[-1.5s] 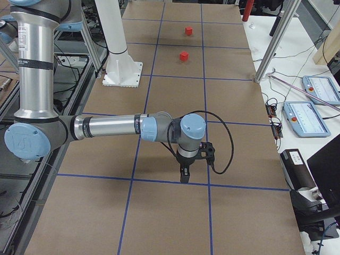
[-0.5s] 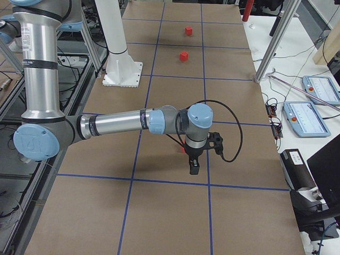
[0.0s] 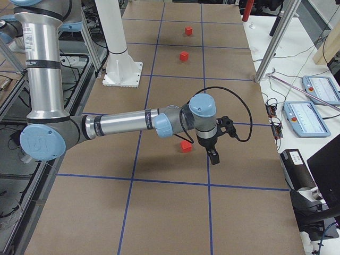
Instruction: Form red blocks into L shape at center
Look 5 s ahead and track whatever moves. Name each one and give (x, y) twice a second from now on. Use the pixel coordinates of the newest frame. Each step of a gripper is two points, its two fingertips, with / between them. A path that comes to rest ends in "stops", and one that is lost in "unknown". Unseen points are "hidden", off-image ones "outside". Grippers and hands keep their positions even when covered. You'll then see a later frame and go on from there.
red block: (186, 146) (186, 146) (186, 146) (186, 146) (186, 146) (185, 147) (186, 146) (189, 126) (189, 101) (184, 86) (180, 72)
robot's right gripper: (206, 146)/(214, 162) (208, 140)/(216, 156) (203, 123)/(210, 137) (193, 126)/(198, 139) (186, 135)/(191, 147) (184, 140)/(189, 152) (185, 143)/(189, 151) (191, 124)/(193, 131) (189, 92)/(190, 98) (182, 73)/(182, 77) (181, 70)/(180, 74)

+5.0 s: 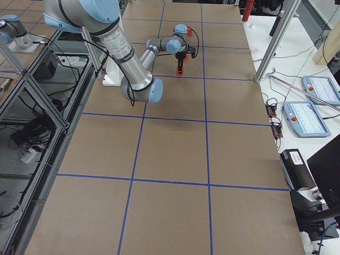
robot's left gripper: outside outside outside outside outside outside outside/(203, 1) (208, 11)/(202, 15) (203, 28)/(196, 31) (194, 41)/(188, 45) (187, 50)/(181, 54)
robot's right gripper: (181, 70)/(180, 74) (179, 71)/(179, 75) (179, 72)/(179, 76) (179, 72)/(179, 77) (179, 71)/(178, 77) (187, 66)/(186, 74) (207, 68)/(208, 77) (222, 93)/(227, 105) (212, 134)/(218, 148) (198, 156)/(203, 173) (194, 161)/(198, 178)

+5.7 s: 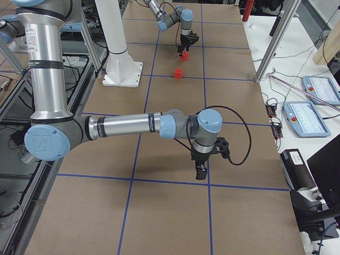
red block: (184, 56) (184, 56) (184, 56) (186, 58) (189, 60) (192, 63) (191, 69) (189, 73) (189, 74) stops
robot's left gripper: (186, 53)/(180, 58) (186, 54)/(180, 59) (185, 56)/(181, 59) (185, 55)/(181, 58) (188, 55)/(185, 58) (193, 62)/(191, 66) (194, 68)/(192, 72) (189, 71)/(188, 75) stops
robot's right gripper: (194, 160)/(198, 178) (194, 161)/(198, 178) (193, 161)/(197, 179) (193, 161)/(197, 179) (193, 162)/(197, 179) (192, 165)/(196, 183) stops

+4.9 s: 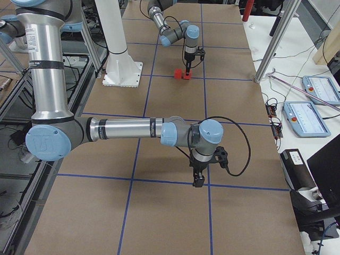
robot's left gripper: (187, 72)/(186, 77) (186, 73)/(185, 77) (185, 72)/(184, 77) (184, 72)/(183, 77) (183, 72)/(183, 77) (183, 72)/(182, 77) (183, 73)/(182, 77) (183, 72)/(182, 77) (186, 67)/(183, 74) (190, 52)/(185, 58) (195, 30)/(187, 34)

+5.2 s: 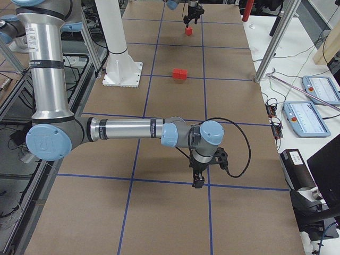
red block: (189, 31) (189, 31) (189, 31) (189, 31) (188, 31) (188, 32) (191, 32) (197, 33) (203, 33) (202, 39) (195, 50)
robot's left gripper: (194, 26)/(187, 30) (193, 25)/(184, 27) (193, 26)/(185, 29) (192, 28)/(184, 30) (192, 29)/(184, 31) (191, 30)/(185, 32) (191, 33)/(186, 34) (198, 34)/(193, 35) (209, 30)/(203, 33) (206, 39)/(200, 41) (202, 46)/(195, 47)

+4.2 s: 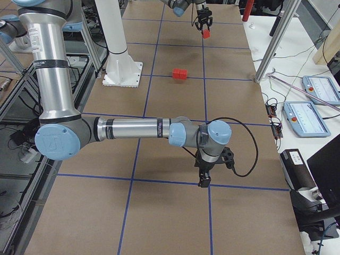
red block: (206, 33) (199, 44) (192, 54) (186, 64) (185, 65) (184, 67) (184, 68) stops
robot's left gripper: (208, 33)/(203, 35) (206, 41)/(199, 42) (197, 52)/(191, 53) (189, 65)/(182, 64) (187, 68)/(181, 67) (187, 69)/(180, 68) (187, 69)/(180, 69) stops

